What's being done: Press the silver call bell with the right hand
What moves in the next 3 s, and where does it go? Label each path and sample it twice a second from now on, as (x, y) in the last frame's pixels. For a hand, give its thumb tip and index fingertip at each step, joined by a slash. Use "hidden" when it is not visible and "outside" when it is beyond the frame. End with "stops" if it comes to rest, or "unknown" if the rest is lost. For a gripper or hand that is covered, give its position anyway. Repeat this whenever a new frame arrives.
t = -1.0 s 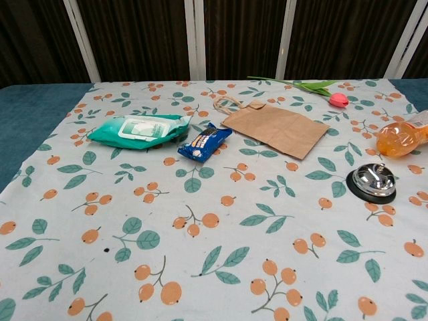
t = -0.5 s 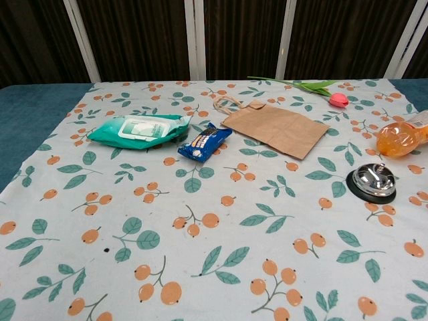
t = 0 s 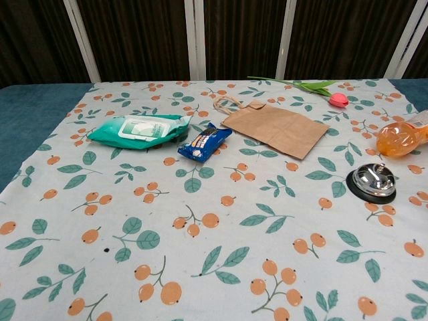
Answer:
right robot hand: outside (427, 100)/(419, 60) (370, 136)/(332, 101) (356, 159)/(324, 128) (349, 178)/(319, 149) (355, 162)/(324, 132) (391, 99)/(355, 62)

